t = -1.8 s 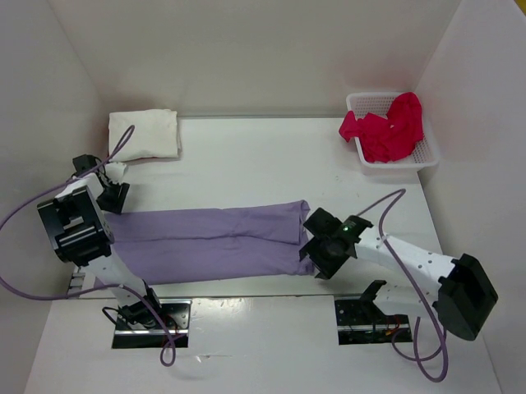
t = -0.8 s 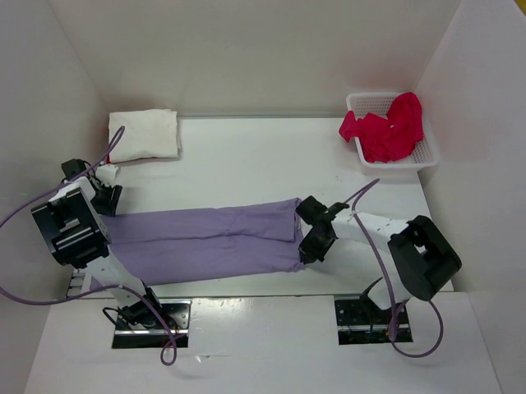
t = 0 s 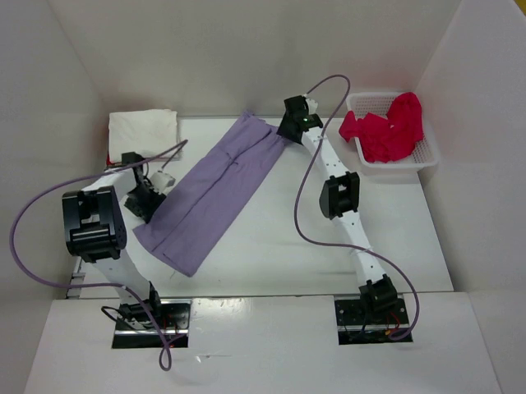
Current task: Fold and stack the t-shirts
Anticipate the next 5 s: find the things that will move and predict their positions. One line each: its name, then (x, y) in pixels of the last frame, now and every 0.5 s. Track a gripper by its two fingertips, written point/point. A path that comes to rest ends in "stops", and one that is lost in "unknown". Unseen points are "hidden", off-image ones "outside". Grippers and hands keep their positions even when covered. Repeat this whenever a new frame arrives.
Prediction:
purple t-shirt: (211, 194) (215, 199) (215, 200) (215, 200) (221, 202) (236, 205) (246, 207) (246, 207) (246, 207) (246, 204) (248, 195)
robot's left gripper: (140, 216)/(149, 223) (144, 235)/(153, 243) (139, 233)/(151, 240) (139, 236)/(151, 244) (138, 232)/(151, 242) (186, 204)/(191, 212) (209, 242)/(194, 268) (208, 274)/(191, 280) (214, 285)/(196, 288) (210, 284)/(210, 284) (218, 278)/(218, 278)
robot's right gripper: (282, 135)/(297, 141) (286, 130)/(312, 133) (216, 266)/(235, 261) (201, 278)/(220, 277) (215, 277)/(215, 277) (270, 283)/(270, 283) (279, 274)/(301, 281) (278, 276)/(301, 282) (273, 276)/(296, 281) (274, 279)/(292, 282) (277, 286)/(277, 286)

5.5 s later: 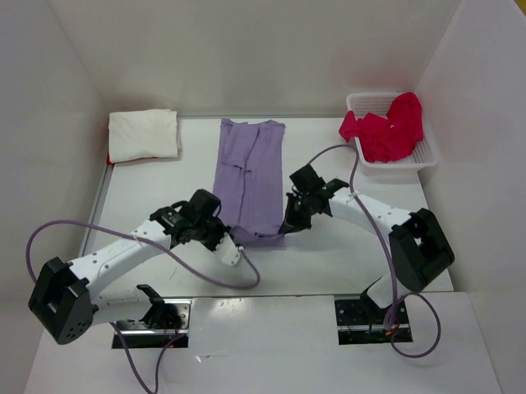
purple t-shirt: (249, 185) (248, 175) (249, 173) (249, 172) (249, 172) (249, 172) (249, 173) (248, 174) (251, 188) (256, 212) (258, 216)
robot's left gripper: (223, 233)/(223, 233) (221, 182)/(221, 182) (225, 173)/(225, 173) (219, 175)/(219, 183) (206, 164)/(208, 176) (216, 216)/(206, 237) (218, 213)/(214, 226) (216, 219)/(216, 219) (220, 236)/(220, 236) (216, 254)/(216, 254) (220, 201)/(220, 201)
robot's right gripper: (281, 232)/(281, 232) (277, 192)/(277, 192) (280, 182)/(280, 182) (278, 169)/(286, 172) (263, 202)/(263, 202) (274, 217)/(289, 221) (274, 219)/(289, 224) (278, 223)/(278, 223) (285, 234)/(285, 234) (281, 265)/(281, 265) (291, 234)/(291, 234)

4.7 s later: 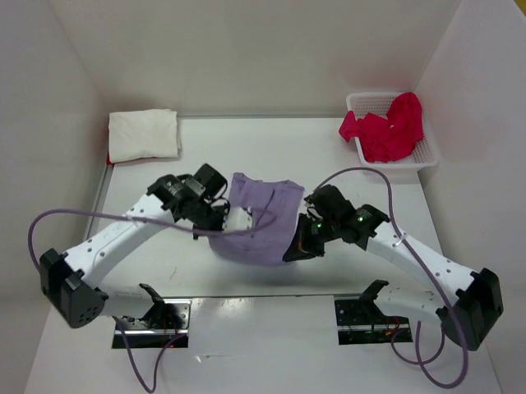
purple t-shirt: (258, 221) (258, 213) (261, 205) (261, 204) (261, 204) (261, 204) (264, 206) (242, 186) (212, 150) (173, 135) (153, 132)
robot's left gripper: (217, 236)/(217, 236) (231, 179)/(231, 179) (240, 169)/(240, 169) (237, 159)/(242, 166) (222, 163)/(236, 177) (222, 186)/(236, 194) (240, 198)/(240, 198) (229, 182)/(229, 182) (197, 129)/(197, 129) (148, 112)/(148, 112) (123, 123)/(123, 123)
robot's right gripper: (284, 258)/(284, 258) (294, 219)/(294, 219) (301, 204)/(301, 204) (301, 178)/(308, 184) (292, 199)/(295, 201) (293, 195)/(298, 198) (300, 186)/(306, 189) (316, 178)/(322, 181) (319, 177)/(325, 181) (320, 177)/(326, 181) (318, 181)/(323, 185)

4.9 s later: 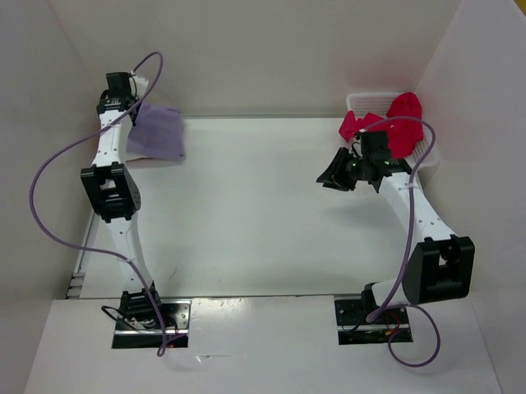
purple t-shirt: (154, 131) (147, 135) (139, 137) (135, 137) stops
red t-shirt: (387, 131) (387, 131) (387, 131) (387, 131) (387, 131) (367, 140) (314, 165) (264, 192) (242, 206) stops
robot's left gripper: (124, 119)/(124, 119) (108, 125)/(108, 125) (88, 125)/(114, 131) (151, 96)/(169, 109) (213, 126)/(222, 140) (218, 124)/(229, 140) (195, 123)/(212, 142) (155, 119)/(179, 136) (167, 154)/(187, 172) (164, 203)/(184, 217) (154, 200)/(175, 213)
robot's right gripper: (318, 180)/(323, 183) (316, 181)/(324, 187) (321, 152)/(340, 163) (381, 87)/(403, 101) (369, 140)/(382, 148) (390, 113)/(390, 113) (342, 45)/(342, 45) (269, 90)/(295, 96) (267, 177)/(295, 174) (224, 213)/(249, 210) (229, 211)/(243, 207)

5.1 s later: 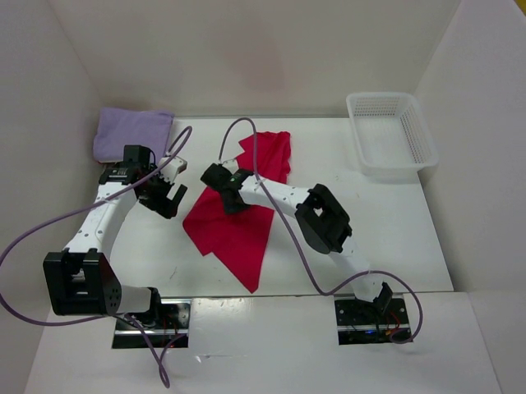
red t-shirt: (242, 206) (246, 211) (246, 211) (243, 216) (243, 217) (243, 217) (243, 217) (242, 215) (236, 207) (230, 203) (246, 237)
robot's left gripper: (154, 200)/(175, 213) (154, 200)/(176, 213) (172, 194)/(191, 210) (219, 199)/(230, 215) (232, 217)/(242, 231) (238, 216)/(241, 219) (235, 216)/(240, 222) (237, 217)/(237, 217) (206, 161)/(206, 161) (145, 143)/(145, 143) (143, 183)/(143, 183)
robot's right gripper: (234, 210)/(241, 208) (233, 210)/(247, 207) (248, 218)/(248, 218) (234, 244)/(247, 241) (263, 246)/(275, 247) (272, 247)/(285, 249) (275, 246)/(288, 248) (279, 255)/(294, 258) (261, 255)/(261, 255) (307, 220)/(307, 220) (315, 244)/(327, 256)

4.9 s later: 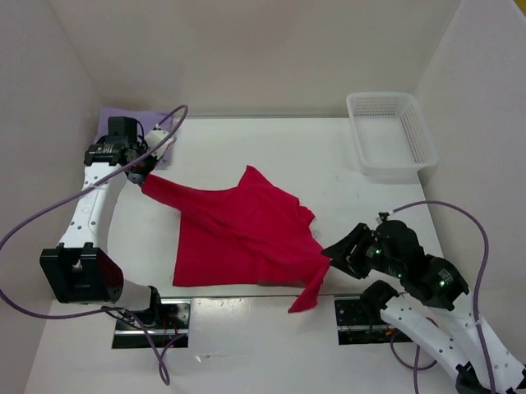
red t-shirt: (246, 235) (247, 244) (247, 244) (242, 230) (218, 149) (240, 155) (239, 191) (233, 220) stops
robot's left gripper: (142, 177)/(142, 177) (145, 195)/(145, 195) (144, 201)/(144, 201) (141, 200)/(141, 200) (110, 76)/(110, 76) (156, 150)/(156, 150) (151, 218)/(151, 218) (139, 231)/(139, 231) stops
robot's right gripper: (321, 250)/(329, 260) (258, 173)/(279, 178) (242, 169)/(261, 167) (251, 174)/(251, 174) (339, 46)/(339, 46) (294, 117)/(294, 117) (279, 248)/(293, 251) (301, 221)/(314, 230) (273, 249)/(292, 252) (264, 245)/(283, 248) (276, 243)/(282, 243)

